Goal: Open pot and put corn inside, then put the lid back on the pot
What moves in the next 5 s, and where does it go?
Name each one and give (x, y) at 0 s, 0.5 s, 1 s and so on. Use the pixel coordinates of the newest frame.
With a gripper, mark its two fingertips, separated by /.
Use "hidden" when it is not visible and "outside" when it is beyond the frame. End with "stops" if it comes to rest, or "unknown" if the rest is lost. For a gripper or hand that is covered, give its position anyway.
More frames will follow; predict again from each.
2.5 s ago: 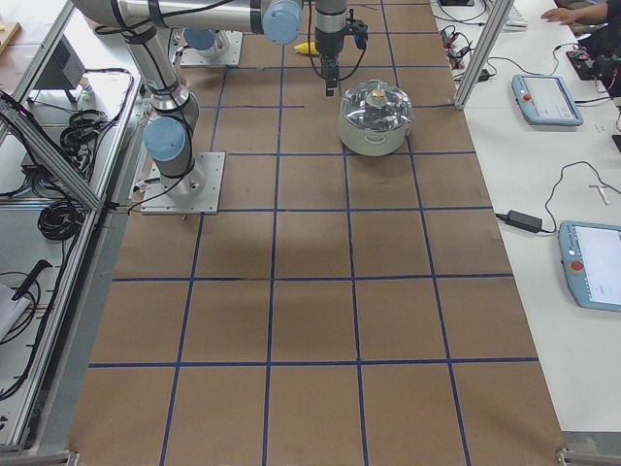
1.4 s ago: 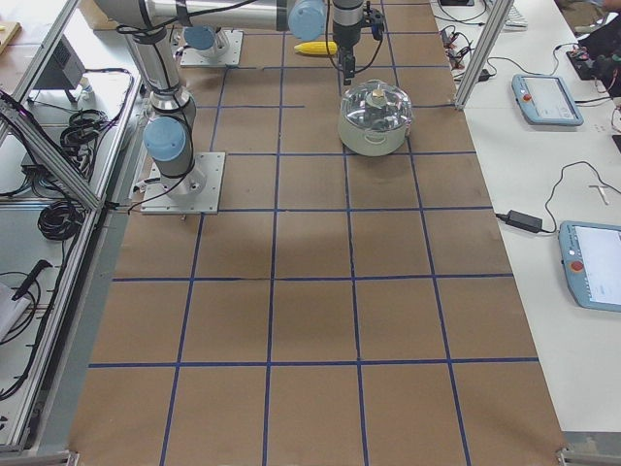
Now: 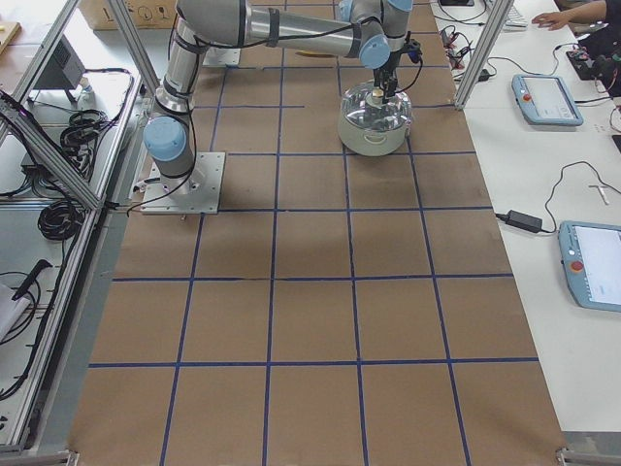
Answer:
glass pot lid: (376, 103) (376, 103) (375, 100) (368, 91) (361, 83) (336, 87) (319, 91) (318, 92) (318, 94) stops
yellow corn cob: (316, 48) (316, 48) (316, 48) (316, 48) (316, 48) (316, 48) (319, 48) (326, 48) (340, 52) (359, 59) (375, 77)
robot's left gripper: outside outside outside (326, 1)/(328, 11) (327, 19)/(328, 29) (325, 36)/(326, 47) (320, 49)/(321, 58) (325, 51)/(325, 56) (345, 57)/(346, 60) (364, 61)/(364, 65) (380, 79)/(380, 83)
robot's right gripper: (377, 88)/(385, 104) (376, 90)/(383, 103) (376, 93)/(380, 102) (372, 85)/(377, 94) (359, 68)/(363, 77) (332, 69)/(335, 79) (319, 77)/(321, 87) (318, 77)/(320, 88) (317, 79)/(320, 89) (317, 81)/(319, 92) (317, 84)/(319, 94)

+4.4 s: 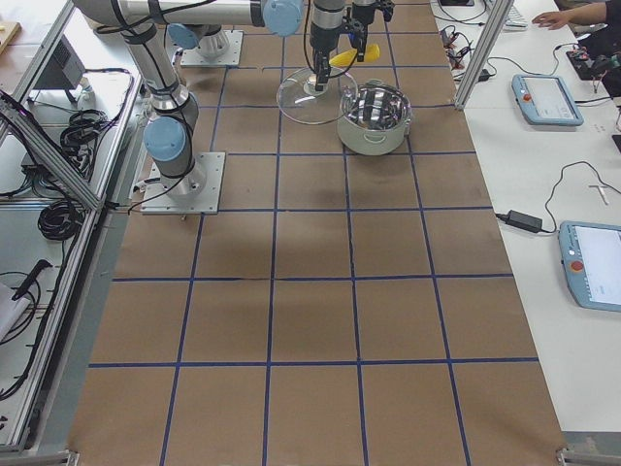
glass pot lid: (317, 95) (316, 98) (316, 98) (316, 99) (330, 96) (352, 90) (374, 86) (375, 96) (376, 101) stops
yellow corn cob: (355, 55) (372, 72) (375, 91) (375, 110) (376, 117) stops
robot's left gripper: (359, 60)/(359, 63) (377, 75)/(377, 79) (384, 86)/(384, 94) (385, 75)/(385, 88) (373, 34)/(372, 46) outside/(346, 6) outside outside outside outside outside
robot's right gripper: (317, 81)/(319, 91) (317, 83)/(319, 94) (317, 85)/(319, 95) (317, 85)/(319, 95) (321, 77)/(323, 87) (345, 63)/(349, 72) (372, 73)/(378, 82) (377, 86)/(382, 95) (375, 91)/(380, 100) stops

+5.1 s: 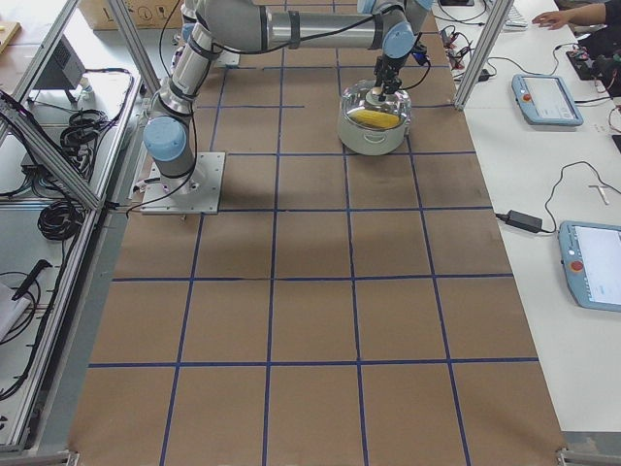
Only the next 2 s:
robot's right gripper: (375, 92)/(381, 101) (375, 93)/(381, 102) (377, 85)/(386, 101) (377, 74)/(386, 90) (350, 60)/(357, 77)

